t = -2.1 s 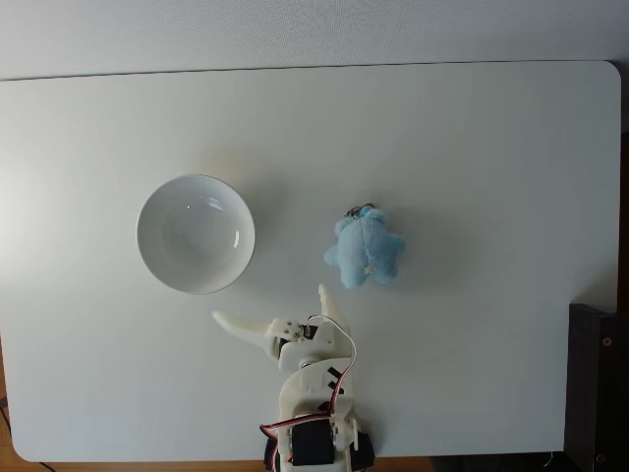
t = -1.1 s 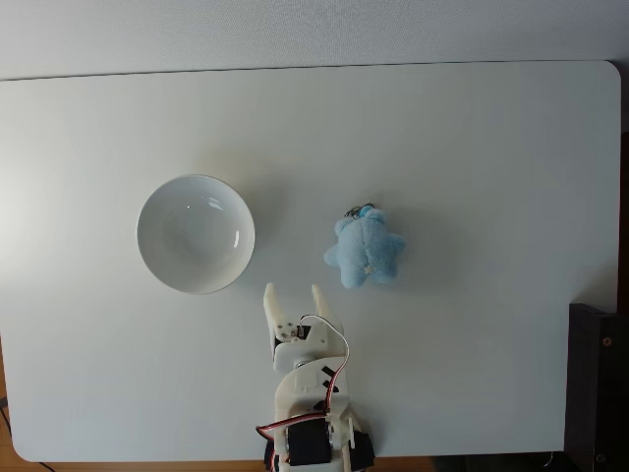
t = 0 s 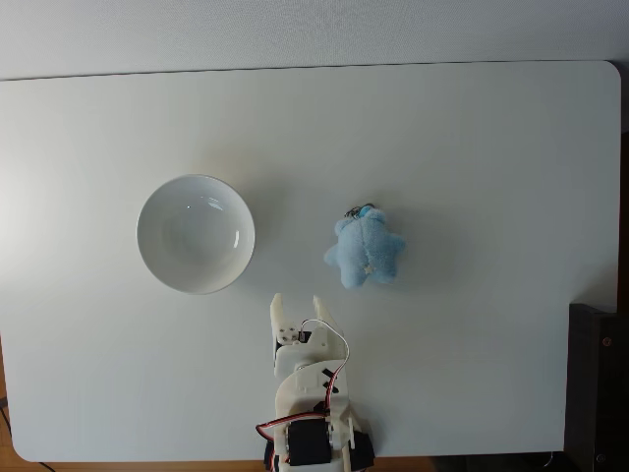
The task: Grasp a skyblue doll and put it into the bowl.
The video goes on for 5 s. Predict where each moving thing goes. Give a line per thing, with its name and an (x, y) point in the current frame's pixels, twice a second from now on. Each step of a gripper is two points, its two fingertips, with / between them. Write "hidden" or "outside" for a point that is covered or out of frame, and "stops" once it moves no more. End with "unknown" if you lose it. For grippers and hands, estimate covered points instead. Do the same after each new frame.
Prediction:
gripper: (299, 264)/(304, 280) (299, 264)/(304, 280) (298, 270)/(303, 286) (324, 275)/(325, 291) (370, 284)/(360, 311) (394, 260)/(378, 291) (410, 227)/(391, 269) (403, 229)/(385, 272) (406, 220)/(388, 264) (404, 214)/(386, 258) (398, 217)/(382, 260)

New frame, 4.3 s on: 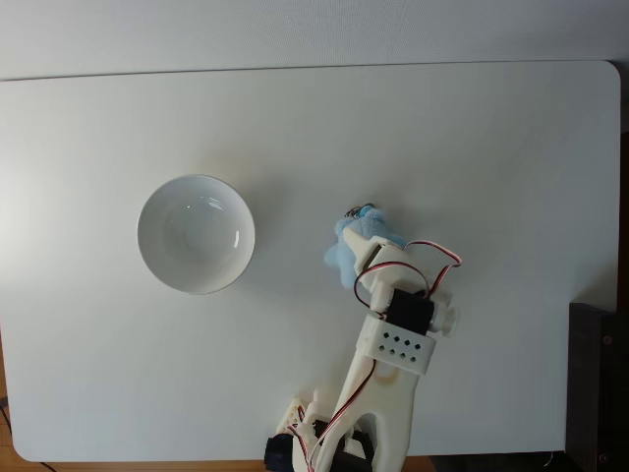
sky-blue plush doll: (365, 247) (364, 247) (360, 246) (360, 246) (360, 245) (367, 246) (386, 251) (379, 256) (324, 241) (257, 217) (199, 204)
gripper: (407, 213)/(389, 257) (400, 215)/(383, 259) (392, 220)/(377, 263) (392, 220)/(377, 263) (393, 213)/(382, 244) (394, 211)/(389, 223) (410, 199)/(405, 211) (406, 200)/(400, 213) (332, 187)/(332, 199) (235, 163)/(242, 176) (161, 150)/(172, 163)

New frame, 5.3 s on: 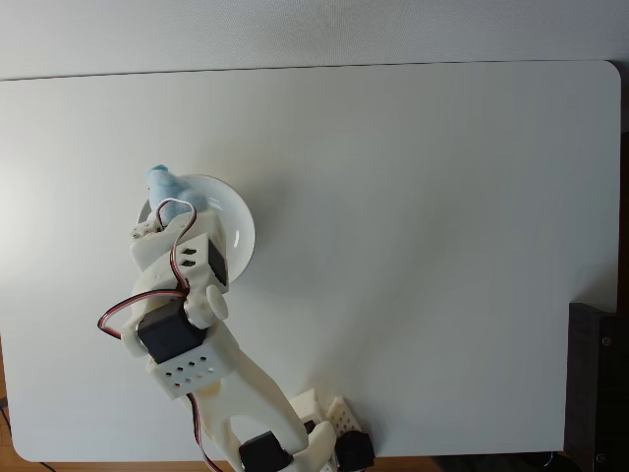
sky-blue plush doll: (175, 207) (185, 218) (181, 224) (182, 228) (205, 239) (214, 236) stops
gripper: (143, 162)/(155, 173) (162, 173)/(172, 185) (162, 181)/(174, 194) (161, 182)/(188, 212) (164, 183)/(203, 227) (161, 179)/(209, 231) (211, 181)/(249, 235) (293, 241)/(307, 286) (303, 288)/(309, 304) (307, 322)/(311, 336) (309, 314)/(312, 329)

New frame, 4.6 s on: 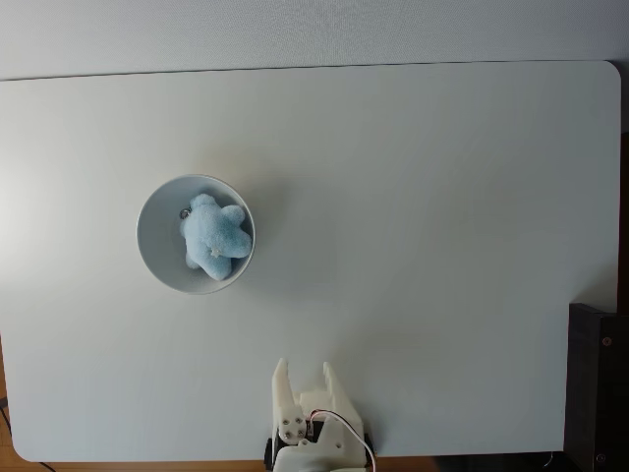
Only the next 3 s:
gripper: (308, 325)/(312, 339) (310, 308)/(313, 323) (311, 300)/(313, 317) stops

